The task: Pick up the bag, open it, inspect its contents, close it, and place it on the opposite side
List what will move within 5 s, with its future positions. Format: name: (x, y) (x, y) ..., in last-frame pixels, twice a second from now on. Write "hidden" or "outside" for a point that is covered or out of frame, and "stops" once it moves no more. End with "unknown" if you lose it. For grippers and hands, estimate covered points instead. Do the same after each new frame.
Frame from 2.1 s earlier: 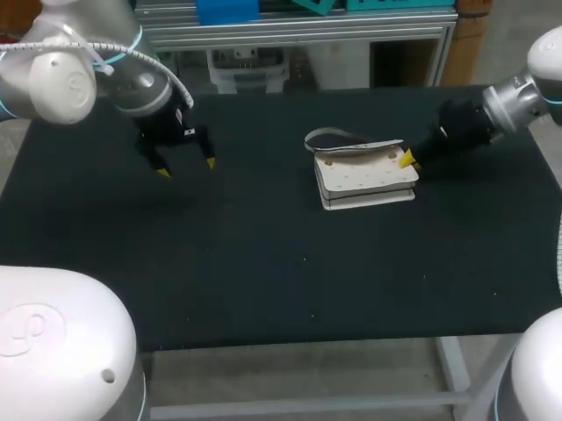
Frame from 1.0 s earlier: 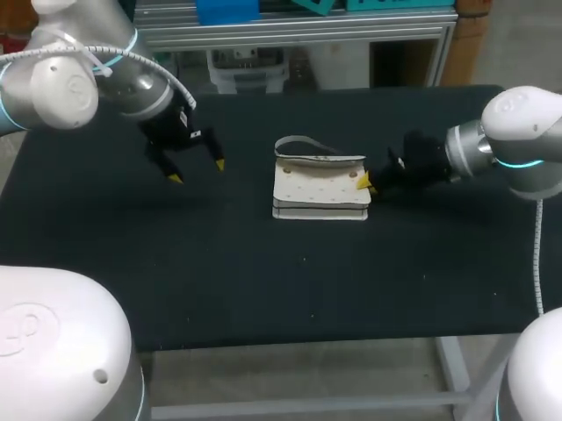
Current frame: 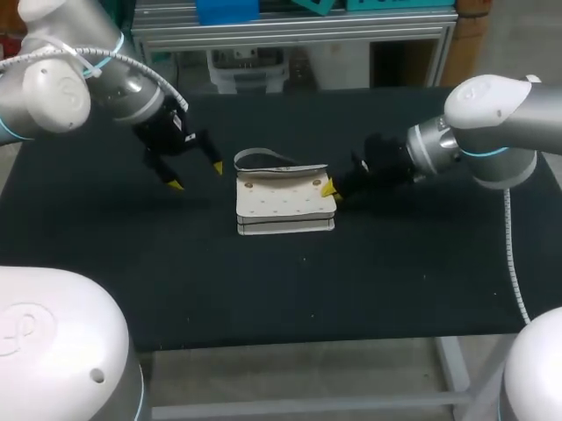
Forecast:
robot's left gripper: (198, 174) (202, 178) (216, 178) (217, 176) (220, 180) (233, 180) (237, 182) (238, 182) (239, 187) (240, 189) (240, 192)
robot's right gripper: (329, 195) (336, 186) (342, 174) (344, 174) (338, 173) (331, 170) (322, 172) (324, 177) stops

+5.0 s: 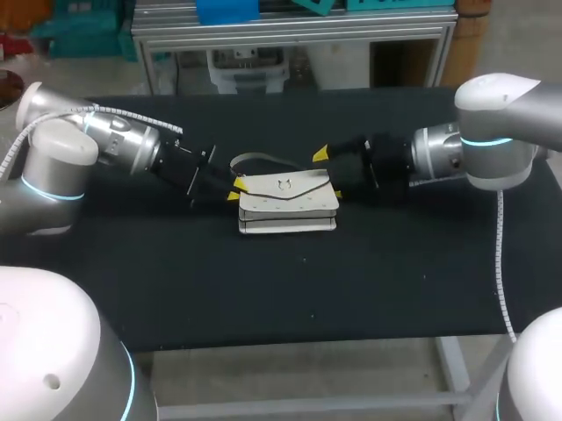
robot's left gripper: (240, 192) (240, 193) (240, 193) (240, 193) (241, 194) (241, 194) (239, 193) (241, 194) (229, 192) (214, 185) (206, 183)
robot's right gripper: (325, 177) (326, 179) (326, 174) (323, 176) (323, 178) (325, 179) (323, 179) (325, 180) (328, 182) (326, 187) (326, 192)

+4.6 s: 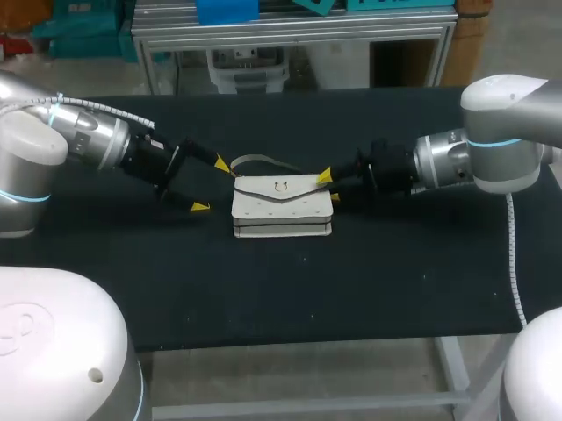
cream handbag: (282, 203) (298, 197) (313, 191) (308, 191) (319, 188) (352, 173) (385, 159) (416, 143) (448, 126) (466, 117) (469, 115)
robot's left gripper: (212, 186) (205, 183) (199, 178) (196, 178) (191, 179) (187, 167) (176, 156) (158, 145) (152, 140) (161, 138) (164, 138)
robot's right gripper: (325, 189) (329, 189) (355, 178) (351, 184) (367, 181) (389, 167) (411, 154) (459, 134) (489, 119) (507, 113) (509, 112)

